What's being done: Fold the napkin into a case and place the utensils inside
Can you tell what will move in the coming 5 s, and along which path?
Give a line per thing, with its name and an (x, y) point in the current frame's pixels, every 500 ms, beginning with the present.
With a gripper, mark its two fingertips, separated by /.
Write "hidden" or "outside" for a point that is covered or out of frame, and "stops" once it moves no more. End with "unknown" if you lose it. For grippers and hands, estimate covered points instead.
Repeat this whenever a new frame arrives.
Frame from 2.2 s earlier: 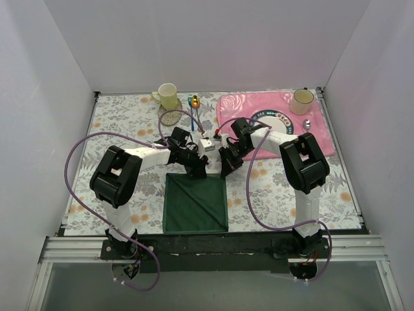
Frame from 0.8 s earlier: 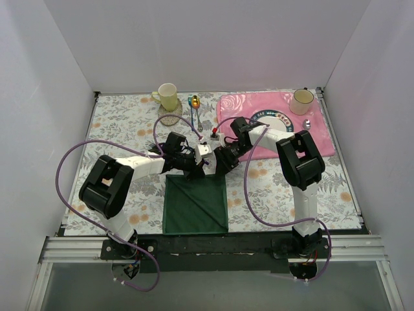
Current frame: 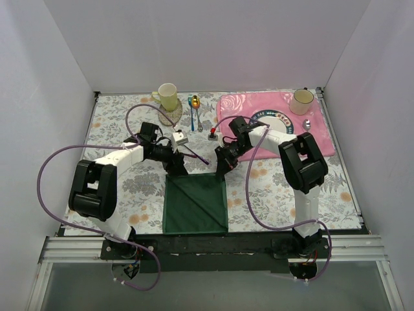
dark green napkin: (195, 203) (195, 203) (198, 202) (199, 202) (199, 198) (186, 146) (187, 142) (186, 162) (184, 175) (186, 181) (189, 183)
purple spoon: (190, 150) (190, 150) (190, 150) (190, 150) (190, 150) hidden hidden hidden (190, 165) hidden hidden
purple fork: (173, 151) (173, 151) (173, 151) (173, 151) (173, 151) (173, 151) (173, 151) (172, 153) (169, 164) hidden hidden
robot's left gripper: (185, 164)/(189, 174) (184, 173)/(186, 182) (175, 180)/(175, 184) (173, 179)/(174, 183) (172, 177)/(173, 178) (159, 123)/(160, 125) (161, 149)/(162, 151) (161, 179)/(161, 181) (161, 199)/(161, 201) (157, 204)/(156, 214) (168, 185)/(168, 193)
robot's right gripper: (216, 177)/(216, 177) (211, 176)/(211, 176) (212, 173)/(212, 173) (212, 172)/(212, 172) (214, 171)/(214, 171) (209, 123)/(209, 123) (209, 151)/(209, 151) (209, 176)/(209, 176) (209, 195)/(209, 195) (216, 207)/(211, 197) (216, 187)/(216, 176)

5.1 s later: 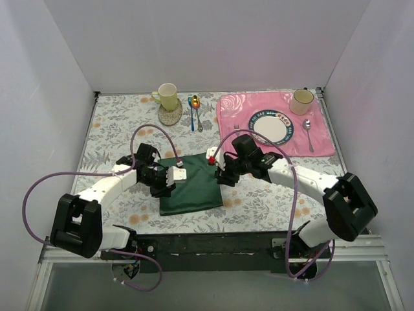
dark green napkin: (190, 184) (187, 188) (185, 191) stops
robot's left gripper: (170, 190)/(170, 196) (167, 202)/(166, 205) (169, 199)/(168, 205) (183, 175)/(185, 182) (178, 189)/(180, 193) (178, 190)/(179, 194) (178, 190)/(179, 194) (178, 190)/(179, 194) (178, 190)/(179, 194) (162, 165)/(167, 171) (151, 166)/(159, 170)
robot's right gripper: (217, 183)/(218, 173) (214, 184)/(215, 181) (213, 194)/(214, 191) (211, 171)/(215, 169) (208, 175)/(214, 173) (204, 177)/(208, 175) (195, 179)/(199, 173) (205, 163)/(213, 158) (203, 166)/(210, 163) stops

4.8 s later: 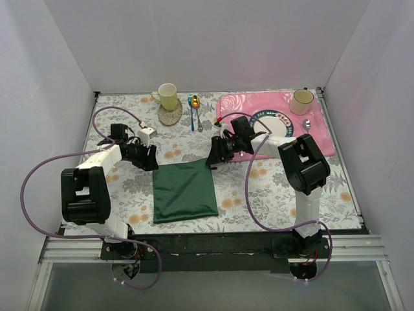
dark green napkin: (185, 191) (185, 191) (185, 191) (181, 193) (179, 196) (178, 200) (177, 204) (177, 205) (179, 206) (183, 203) (185, 203)
robot's left gripper: (152, 163)/(159, 167) (151, 165)/(159, 169) (152, 164)/(159, 167) (150, 163)/(157, 166) (147, 161)/(156, 164) (145, 159)/(154, 163) (148, 161)/(154, 168) (154, 169)/(157, 178) (161, 175)/(162, 181) (163, 182)/(164, 187) (165, 184)/(166, 189)
robot's right gripper: (206, 164)/(212, 163) (204, 164)/(209, 164) (204, 164)/(205, 164) (200, 167)/(200, 167) (197, 173)/(197, 173) (196, 184)/(196, 184) (201, 195)/(201, 195) (199, 192)/(199, 192) (204, 200)/(204, 200) (205, 195)/(205, 195) (208, 194)/(208, 194)

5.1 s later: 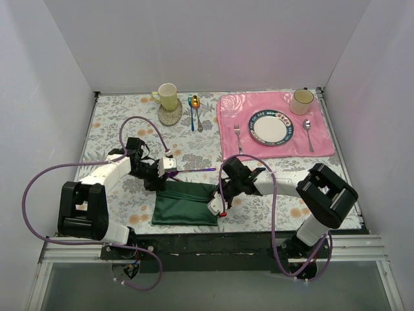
robot's left gripper: (165, 185)/(166, 190) (169, 186)/(170, 196) (170, 194)/(170, 198) (170, 195)/(170, 197) (171, 195)/(171, 197) (171, 195)/(171, 197) (171, 195)/(171, 197) (170, 196)/(170, 199) (168, 189)/(170, 200) (168, 193)/(168, 200) (169, 197)/(169, 199)
robot's right gripper: (210, 196)/(210, 196) (209, 196)/(209, 196) (210, 197)/(209, 196) (216, 199)/(208, 190) (208, 181)/(206, 172) (206, 187)/(207, 180) (206, 194)/(207, 189) (208, 193)/(208, 193) stops

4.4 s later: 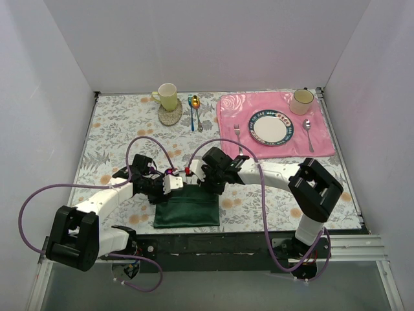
dark green napkin: (187, 206) (187, 206) (187, 205) (187, 206) (187, 205) (187, 201) (188, 197) (188, 197) (190, 198) stops
robot's left gripper: (168, 192)/(169, 200) (168, 197)/(169, 199) (168, 196)/(168, 198) (169, 199)/(169, 201) (169, 202)/(169, 204) (170, 194)/(171, 202) (170, 185)/(172, 195) (171, 192)/(171, 194) (173, 192)/(174, 194) (174, 197)/(174, 202) (179, 183)/(180, 185)
robot's right gripper: (210, 192)/(210, 192) (210, 193)/(210, 193) (210, 192)/(210, 192) (210, 194)/(210, 194) (211, 197)/(211, 197) (211, 185)/(211, 185) stops

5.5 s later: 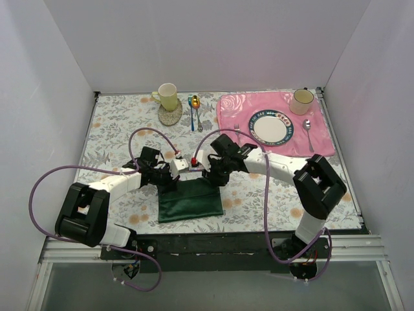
robot's left gripper: (176, 188)/(177, 190) (176, 188)/(177, 190) (174, 188)/(175, 191) (165, 189)/(166, 192) (164, 185)/(167, 193) (168, 198)/(171, 206) (169, 198)/(171, 205) (170, 198)/(172, 206) (172, 186)/(176, 196) (170, 193)/(172, 203) (171, 196)/(171, 197)
robot's right gripper: (212, 185)/(213, 182) (205, 178)/(206, 176) (211, 184)/(211, 184) (210, 183)/(211, 182) (210, 183)/(211, 182) (210, 183)/(211, 181) (213, 184)/(215, 179) (215, 183)/(215, 182) (215, 182)/(215, 182) stops

